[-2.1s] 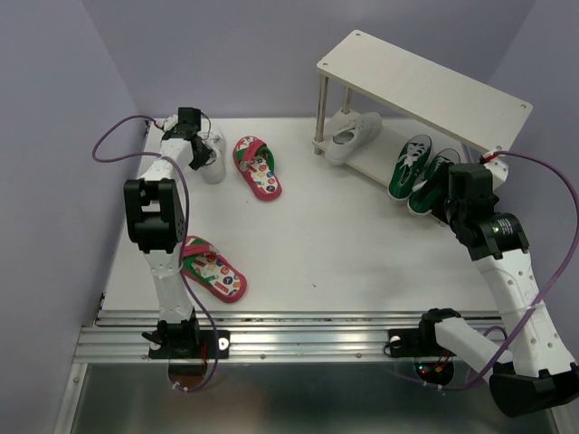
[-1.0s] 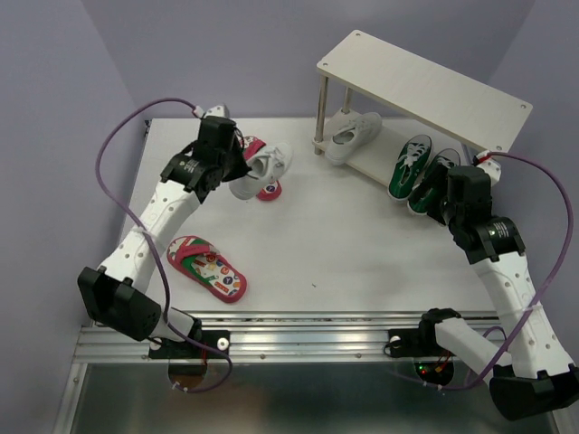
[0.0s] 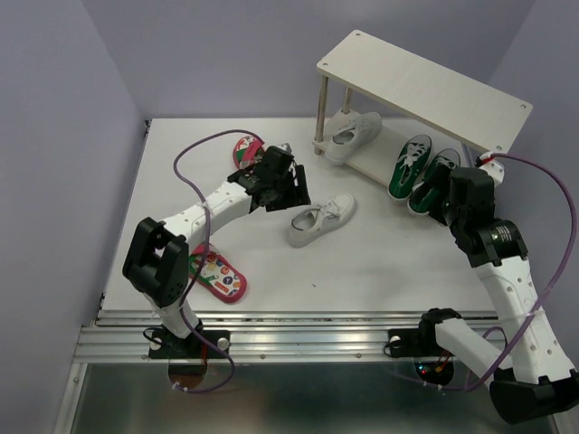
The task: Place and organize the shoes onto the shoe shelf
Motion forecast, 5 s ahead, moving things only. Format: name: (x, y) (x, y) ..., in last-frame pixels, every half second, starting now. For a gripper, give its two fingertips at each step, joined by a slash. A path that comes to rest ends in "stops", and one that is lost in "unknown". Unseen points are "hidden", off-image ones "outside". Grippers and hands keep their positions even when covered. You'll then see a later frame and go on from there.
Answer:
white sneaker: (321, 220) (321, 220) (320, 213) (321, 203) (345, 175) (363, 154) (373, 146) (375, 148) (377, 151) stops
robot's left gripper: (287, 206)/(309, 202) (278, 223)/(301, 218) (291, 229)/(291, 229) (293, 206)/(293, 206) (318, 185)/(318, 185) (338, 173)/(338, 173) (349, 163)/(349, 163) (352, 165)/(352, 165) (356, 170)/(364, 159) (355, 158)/(370, 141) (328, 122)/(341, 111)

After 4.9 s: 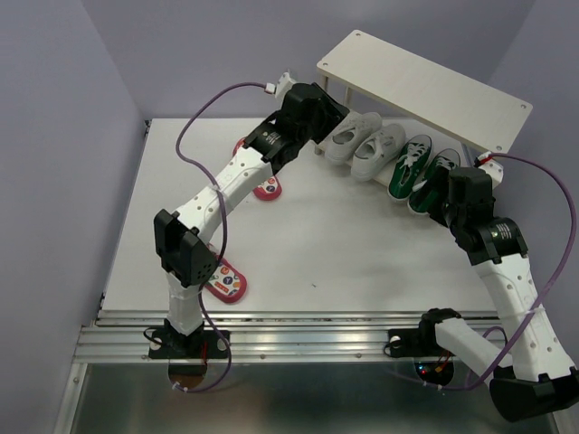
red patterned flip-flop: (258, 167) (258, 167) (258, 167) (258, 167) (259, 170) (271, 184) (295, 203) (304, 210) (305, 208) (309, 198) (311, 171)
robot's left gripper: (332, 123)/(346, 110) (301, 132)/(317, 121) (243, 149)/(266, 141) (235, 171)/(258, 165) (243, 171)/(247, 171) (263, 188)/(263, 188) (284, 211)/(302, 211) (252, 192)/(275, 190) (210, 180)/(230, 173) (207, 180)/(225, 173) (200, 174)/(216, 167)
robot's right gripper: (418, 194)/(449, 212) (425, 176)/(456, 196) (427, 169)/(458, 189) (425, 173)/(456, 193) (426, 174)/(457, 193) (404, 181)/(434, 194) (378, 203)/(406, 213) (332, 213)/(361, 216) (309, 210)/(328, 212) (318, 203)/(318, 203) (323, 167)/(323, 167)

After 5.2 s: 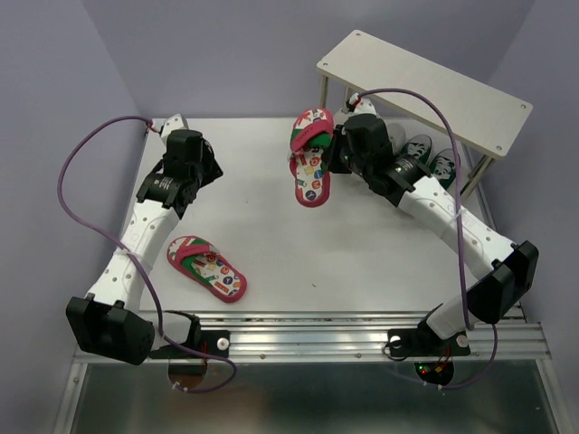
red patterned flip-flop: (311, 156) (326, 92) (382, 61) (404, 64) (402, 69) (398, 69) (392, 70) stops
robot's left gripper: (199, 174)/(215, 166) (200, 173)/(215, 166) (201, 173)/(216, 165) (201, 177)/(216, 169) (201, 178)/(216, 170) (201, 179)/(216, 171) (205, 179)/(219, 172) (203, 184)/(218, 175) (196, 229)/(215, 214) (198, 263)/(217, 244) (208, 254)/(221, 243)
robot's right gripper: (323, 155)/(323, 155) (336, 90)/(336, 90) (391, 67)/(391, 67) (411, 63)/(411, 63) (410, 67)/(410, 67) (406, 71)/(406, 71) (396, 66)/(396, 66) (392, 64)/(405, 77) (395, 51)/(417, 70) stops

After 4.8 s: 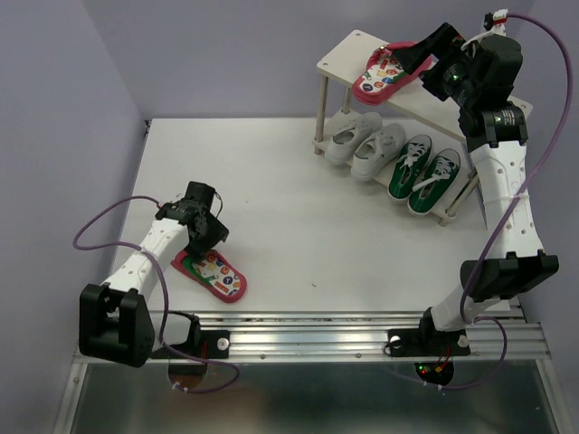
red patterned flip-flop: (207, 269) (217, 260) (253, 235) (290, 217) (300, 216) (302, 215) (302, 215) (302, 215) (301, 213) (301, 204) (354, 144)
robot's left gripper: (206, 255)/(222, 240) (220, 246)/(220, 246) (268, 208)/(268, 208) (304, 204)/(304, 203) (292, 196)/(309, 189) (230, 165)/(244, 154) (219, 180)/(232, 168) (219, 182)/(231, 171) (221, 182)/(232, 172) (223, 183)/(233, 172) (226, 181)/(236, 170)
robot's right gripper: (395, 54)/(418, 72) (393, 60)/(416, 77) (375, 61)/(397, 70) (319, 151)/(343, 146) (326, 204)/(351, 199) (310, 210)/(339, 210) (303, 217)/(331, 218) (310, 209)/(319, 210) (315, 208)/(316, 208) (319, 191)/(320, 191) (371, 138)/(374, 138)

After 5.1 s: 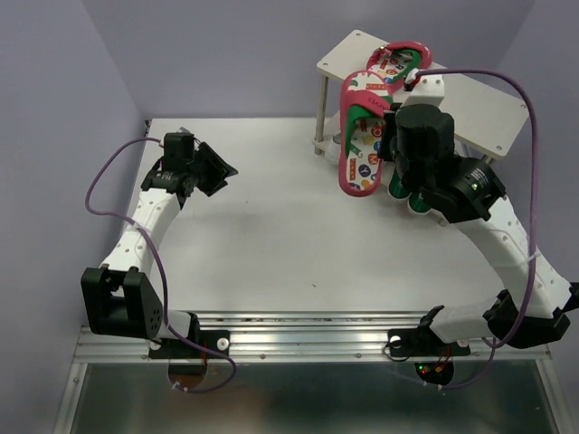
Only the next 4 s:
red patterned flip-flop: (365, 132) (406, 91) (450, 77) (451, 80) (455, 88) (449, 93) stops
robot's left gripper: (226, 182)/(236, 171) (228, 186)/(238, 175) (229, 191)/(239, 180) (229, 192)/(238, 182) (228, 194)/(238, 184) (228, 194)/(238, 184) (225, 190)/(236, 180) (216, 160)/(228, 151) (217, 151)/(229, 142)
robot's right gripper: (386, 126)/(388, 126) (437, 80)/(440, 81) (478, 74)/(480, 76) (477, 76)/(479, 78) (481, 87)/(483, 89) (460, 73)/(484, 95) (446, 55)/(483, 73) (391, 100)/(422, 97) (337, 153)/(368, 148)

